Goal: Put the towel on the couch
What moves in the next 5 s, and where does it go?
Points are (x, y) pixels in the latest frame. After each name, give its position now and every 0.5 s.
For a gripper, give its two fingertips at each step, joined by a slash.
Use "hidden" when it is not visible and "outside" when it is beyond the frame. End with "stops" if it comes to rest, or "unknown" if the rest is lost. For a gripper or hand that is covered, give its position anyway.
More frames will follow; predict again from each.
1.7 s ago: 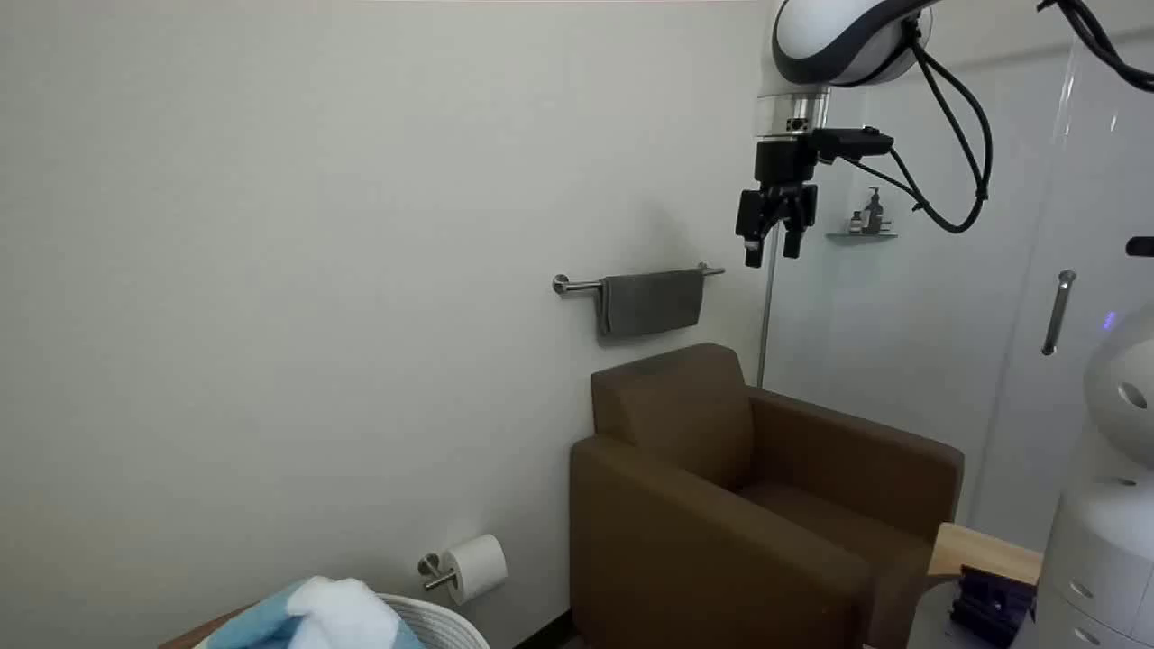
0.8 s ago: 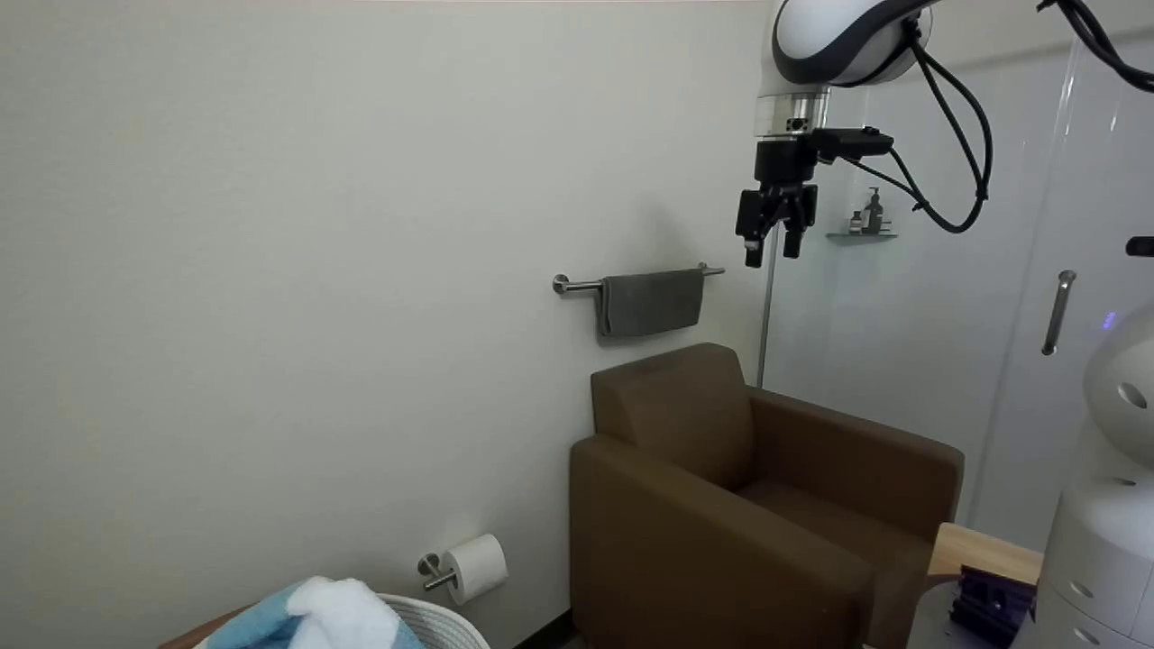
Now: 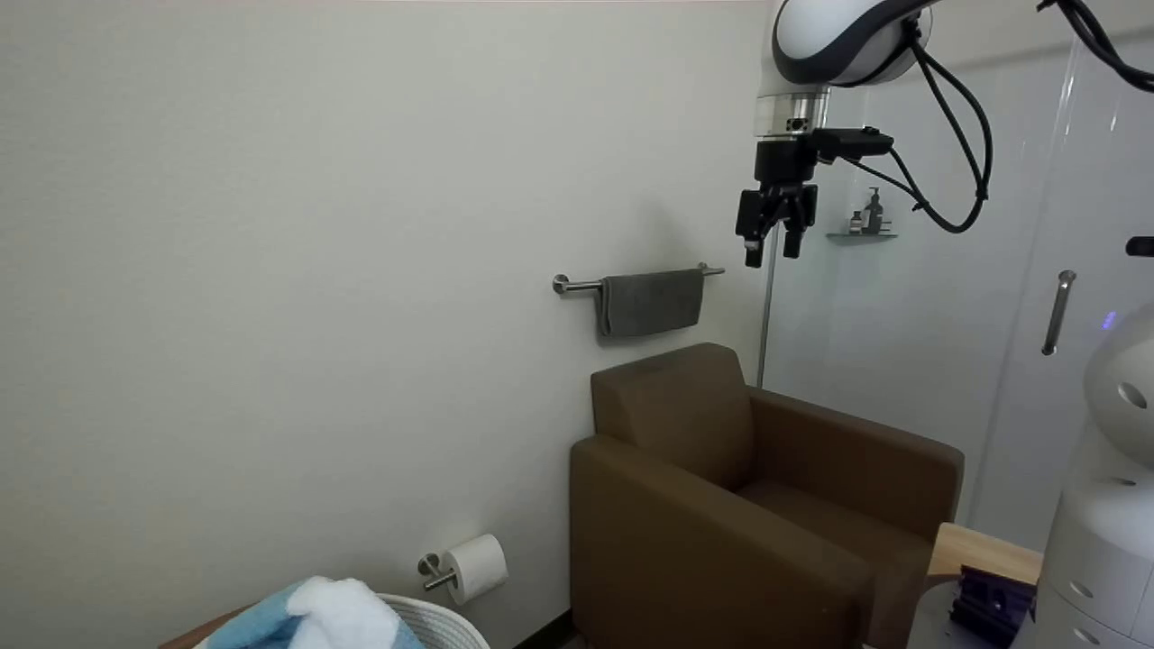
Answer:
gripper: (790, 258)/(754, 267) (790, 258)/(754, 267) (773, 256)/(738, 265) (631, 286)/(599, 300) (482, 350)/(445, 372) (321, 458)/(269, 492) (308, 560)/(261, 613) (341, 622)/outside (351, 566)/(314, 642) (370, 595)/outside (346, 624)/outside

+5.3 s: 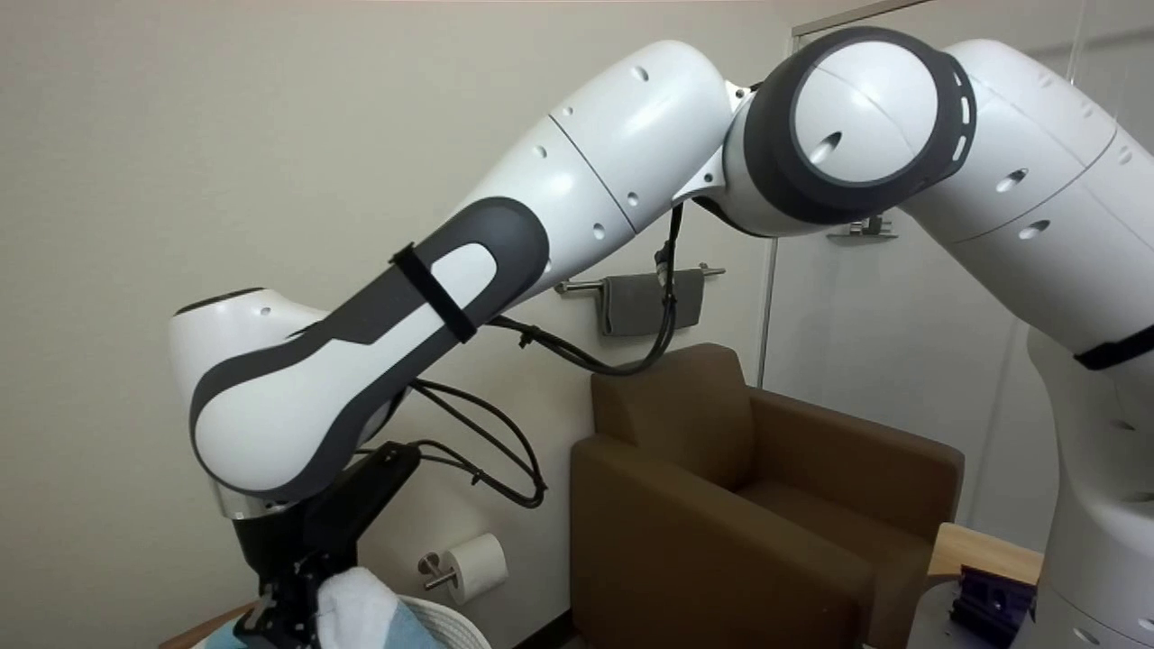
blue and white striped towel: (328, 626) (325, 626) (316, 605) (302, 563) (328, 478) (382, 386) (402, 344) (411, 318) (503, 253) (625, 211) (748, 187)
gripper: (340, 632)/outside outside (310, 590)/(299, 603) (322, 437)/(312, 447) (353, 275)/(343, 281) (413, 151)/(402, 155) (417, 155)/(407, 159) (436, 132)/(426, 137) (532, 64)/(523, 66) (662, 28)/(654, 30) (787, 28)/(779, 31)

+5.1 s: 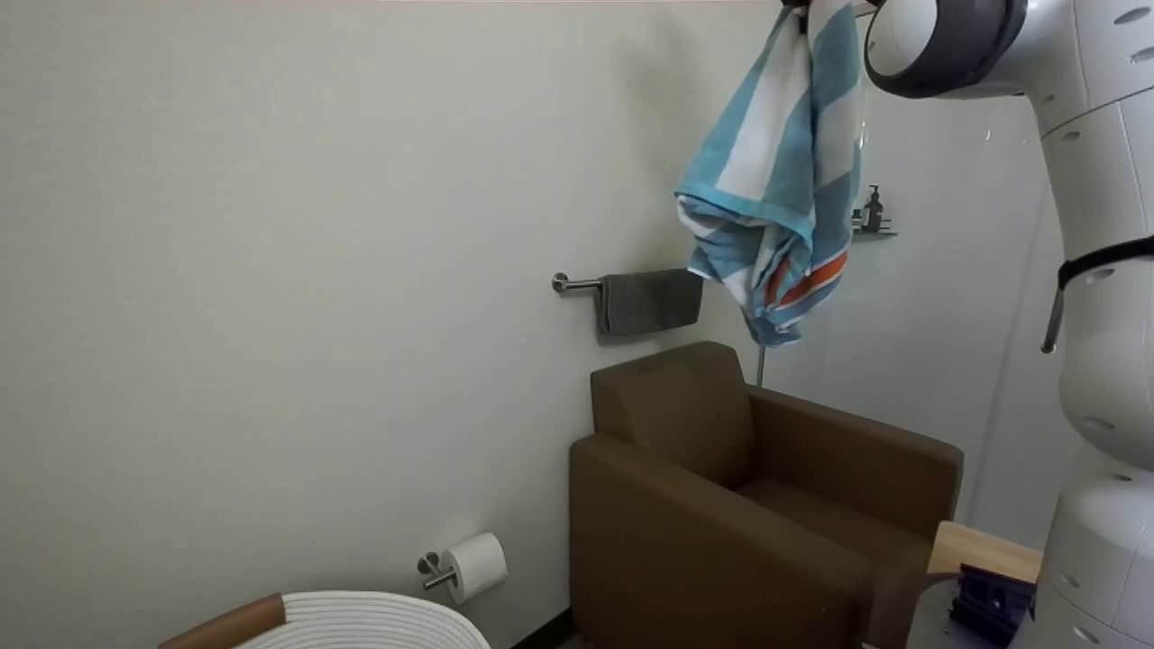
blue and white striped towel: (781, 184) (818, 182) (743, 228) (771, 263) (803, 293) (818, 307) (831, 310) (842, 310) (824, 301) (801, 302) (813, 318)
gripper: (819, 31)/(810, 34) (844, 41)/(835, 45) (769, 94)/(760, 97) (781, 145)/(773, 148) (820, 174)/(811, 177) (831, 194)/(822, 196) (852, 186)/(842, 189) (859, 184)/(850, 187) (831, 177)/(821, 180) (816, 166)/(807, 169) (836, 166)/(827, 170)

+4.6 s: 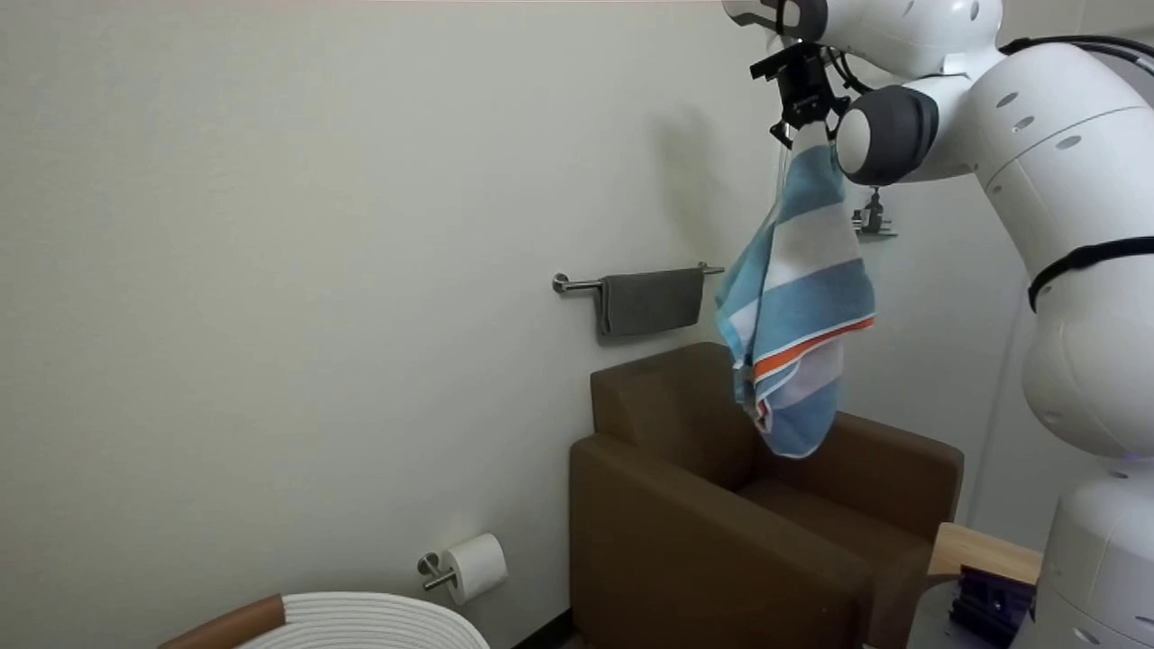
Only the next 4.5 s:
blue and white striped towel: (797, 303) (817, 321) (838, 340) (827, 387) (813, 437) (799, 485) stops
gripper: (825, 166)/(816, 169) (835, 170)/(826, 173) (851, 207)/(842, 210) (842, 213)/(834, 214) (815, 210)/(809, 210) (818, 207)/(799, 203) (828, 209)/(794, 206) (849, 198)/(804, 209) (848, 169)/(801, 185) (842, 157)/(794, 172)

